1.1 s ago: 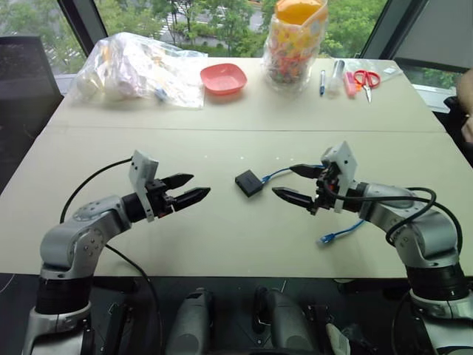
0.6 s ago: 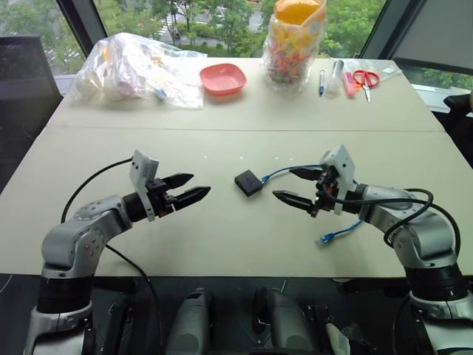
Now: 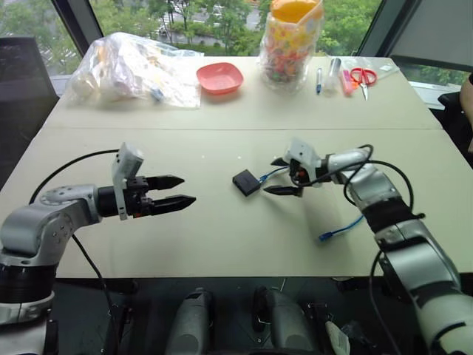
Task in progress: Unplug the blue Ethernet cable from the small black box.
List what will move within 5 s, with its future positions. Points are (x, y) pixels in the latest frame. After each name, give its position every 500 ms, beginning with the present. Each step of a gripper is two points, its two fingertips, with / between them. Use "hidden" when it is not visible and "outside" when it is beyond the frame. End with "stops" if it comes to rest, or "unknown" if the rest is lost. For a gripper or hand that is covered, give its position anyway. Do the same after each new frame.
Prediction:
small black box: (247, 183) (242, 177) (235, 145) (231, 125) (228, 125) (226, 126) (231, 113) (236, 111) (241, 110) stops
blue Ethernet cable: (327, 197) (324, 198) (318, 184) (313, 175) (311, 175) (309, 176) (312, 167) (317, 165) (321, 164) stops
left gripper: (185, 180)/(197, 199) (184, 176)/(198, 194) (199, 149)/(209, 158) (210, 128)/(217, 133) (215, 124)/(219, 128) (219, 120)/(221, 124) (221, 108)/(223, 111) (227, 105)/(228, 108) (231, 103)/(233, 106) stops
right gripper: (271, 163)/(262, 189) (259, 170)/(255, 184) (252, 149)/(250, 154) (255, 131)/(249, 137) (265, 133)/(252, 144) (274, 135)/(256, 151) (266, 123)/(255, 124) (261, 114)/(254, 114) (258, 110)/(253, 110) (256, 110)/(252, 110) (258, 113)/(254, 112)

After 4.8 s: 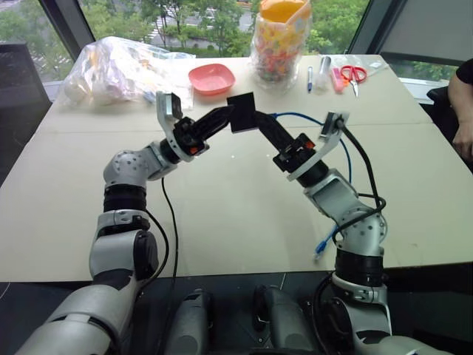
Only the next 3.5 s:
small black box: (242, 112) (242, 113) (242, 113) (242, 112) (242, 113) (240, 117) (231, 119) (249, 131)
blue Ethernet cable: (321, 167) (321, 167) (321, 167) (320, 167) (320, 168) (321, 169) (341, 180) (352, 198)
left gripper: (233, 106)/(234, 109) (232, 106)/(234, 109) (232, 106)/(234, 109) (232, 106)/(234, 109) (232, 107)/(234, 110) (231, 111)/(232, 114) (222, 114)/(224, 118) (243, 126)/(245, 132)
right gripper: (258, 112)/(253, 112) (259, 114)/(255, 114) (257, 115)/(254, 115) (258, 116)/(255, 117) (259, 116)/(256, 117) (258, 118)/(255, 120) (290, 123)/(287, 125) (311, 133)/(308, 135)

